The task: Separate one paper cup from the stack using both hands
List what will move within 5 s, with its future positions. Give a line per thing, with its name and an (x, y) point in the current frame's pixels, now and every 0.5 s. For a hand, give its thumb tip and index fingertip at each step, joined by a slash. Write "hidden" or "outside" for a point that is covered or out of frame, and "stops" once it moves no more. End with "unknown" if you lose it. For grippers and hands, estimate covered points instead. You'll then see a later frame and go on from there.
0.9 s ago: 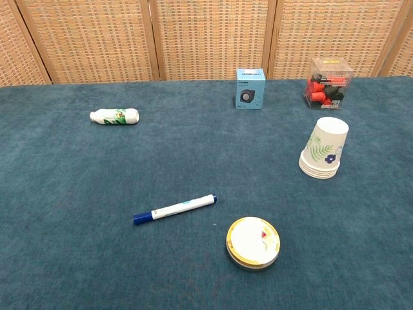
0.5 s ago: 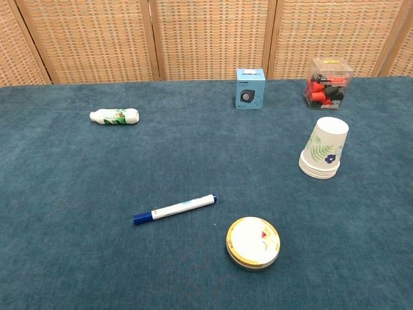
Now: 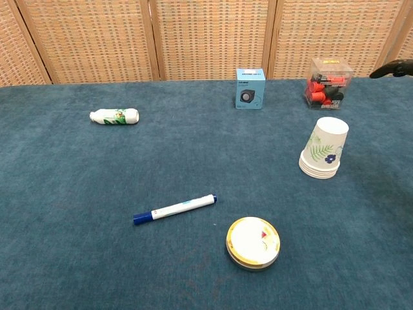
stack of floral paper cups: (325, 147) (325, 147) (325, 147) (315, 141) (268, 108) (218, 88) (206, 85) (205, 87) (203, 87) (205, 88) (207, 89)
paper cup with green floral print: (323, 151) (323, 151) (323, 151) (314, 144) (265, 111) (213, 91) (201, 88) (200, 89) (198, 89) (200, 90) (202, 92)
left robot hand: outside outside outside outside outside (97, 81)/(106, 6) (138, 92)/(148, 44) (159, 96)/(163, 62) (169, 94)/(172, 70) (172, 91)/(174, 73) (175, 95)/(178, 77)
right robot hand: (412, 143)/(370, 76) (370, 151)/(334, 94) (336, 150)/(313, 117) (323, 139)/(310, 117) (280, 100)/(278, 78) (232, 76)/(240, 58) (220, 71)/(231, 59) (219, 72)/(230, 60) (217, 72)/(229, 60) (219, 73)/(231, 61) (222, 74)/(233, 61)

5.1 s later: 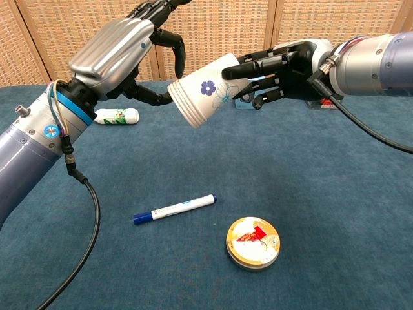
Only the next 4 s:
stack of floral paper cups: (208, 89) (210, 87) (211, 87) (211, 87) (213, 86) (223, 82) (247, 84) (280, 102) (310, 116)
paper cup with green floral print: (203, 92) (205, 90) (206, 90) (205, 90) (204, 90) (187, 89) (137, 87) (70, 106) (41, 116)
left robot hand: (176, 96)/(179, 78) (177, 91)/(177, 76) (177, 90)/(176, 78) (177, 88)/(175, 78) (175, 87)/(173, 77) (160, 86)/(157, 76) (111, 84)/(108, 75) (45, 99)/(43, 92) (18, 107)/(16, 102)
right robot hand: (222, 74)/(233, 61) (225, 73)/(236, 60) (226, 73)/(237, 60) (226, 73)/(237, 60) (228, 72)/(239, 59) (235, 70)/(247, 56) (259, 72)/(268, 57) (290, 94)/(293, 73) (320, 115)/(309, 86)

